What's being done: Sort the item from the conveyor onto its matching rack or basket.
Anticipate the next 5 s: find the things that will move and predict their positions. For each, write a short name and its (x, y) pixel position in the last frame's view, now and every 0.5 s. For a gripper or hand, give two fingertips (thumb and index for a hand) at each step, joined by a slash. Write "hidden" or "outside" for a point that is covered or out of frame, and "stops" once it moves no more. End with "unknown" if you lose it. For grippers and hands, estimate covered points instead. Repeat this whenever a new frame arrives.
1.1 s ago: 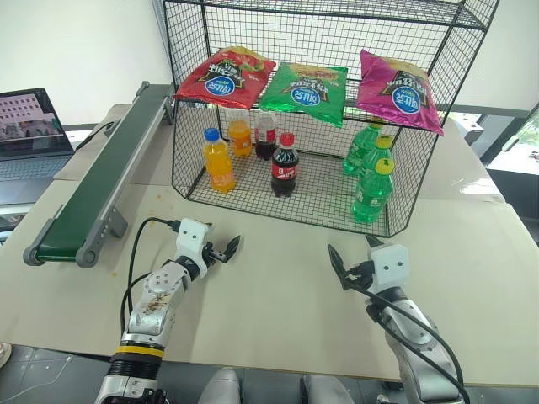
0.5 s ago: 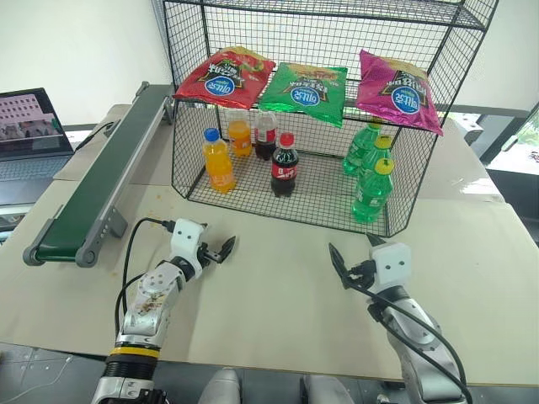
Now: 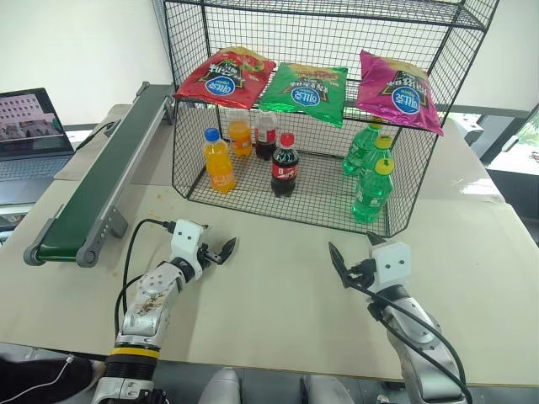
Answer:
green chip bag: (306, 92) (263, 82) (100, 45) (132, 67) (131, 117) (109, 139) (101, 160) (85, 188) (64, 226) (56, 245) (109, 190)
red chip bag: (227, 78) (227, 78) (227, 78) (226, 78) (223, 79) (215, 80) (223, 79) stops
left gripper: (237, 237)/(208, 226) (236, 236)/(208, 224) (235, 235)/(207, 223) (230, 235)/(201, 223) (210, 239)/(182, 231) (138, 246)/(115, 244) (40, 272)/(26, 245) (38, 270)/(19, 243) (38, 276)/(23, 248) (37, 268)/(29, 247) (98, 186)/(94, 179)
right gripper: (329, 242)/(366, 231) (327, 242)/(365, 232) (326, 241)/(363, 232) (321, 241)/(358, 230) (315, 239)/(350, 225) (284, 233)/(308, 203) (245, 246)/(255, 198) (238, 247)/(245, 196) (237, 244)/(245, 193) (237, 239)/(246, 188) (260, 204)/(281, 158)
human hand: outside (224, 53)/(237, 93) (74, 19)/(70, 35) (113, 75)/(123, 83) (114, 113)/(115, 128) outside outside outside outside outside outside

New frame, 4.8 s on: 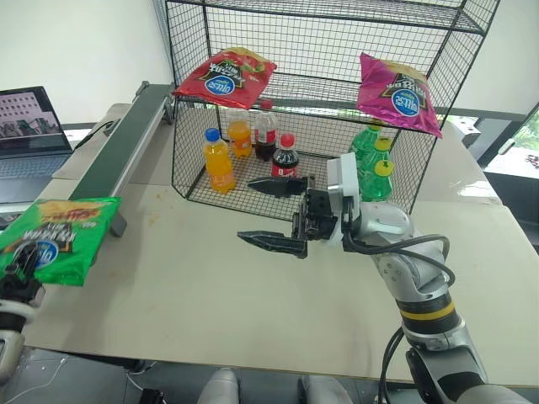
green chip bag: (57, 240) (187, 114) (313, 50) (314, 90) (319, 84) (327, 85) (302, 80) (300, 88) (306, 92) (316, 93) (317, 95)
left gripper: (39, 248)/(34, 242) (188, 93)/(183, 85) (302, 15)/(295, 13) (309, 74)/(306, 65) (298, 76)/(294, 66) (311, 73)/(308, 64) (304, 68)/(306, 51) (298, 83)/(298, 72) (304, 92)/(303, 77) (321, 96)/(324, 60) (304, 115)/(305, 85)
right gripper: (237, 234)/(247, 183) (294, 159)/(333, 119) (342, 121)/(402, 90) (345, 129)/(405, 103) (343, 127)/(402, 101) (345, 126)/(403, 102) (344, 128)/(403, 103) (344, 128)/(403, 103) (344, 128)/(402, 103) (344, 129)/(402, 103) (336, 143)/(391, 119)

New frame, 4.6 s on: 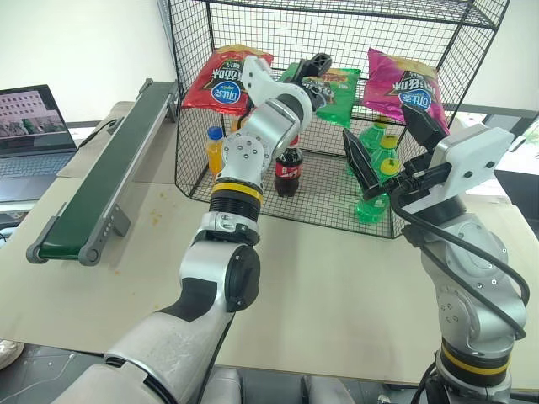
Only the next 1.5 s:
left gripper: (325, 97)/(328, 56) (299, 119)/(299, 92) (272, 142)/(270, 128) (246, 185)/(242, 182)
right gripper: (344, 129)/(402, 104) (335, 147)/(388, 122) (326, 165)/(374, 141) (317, 190)/(359, 167)

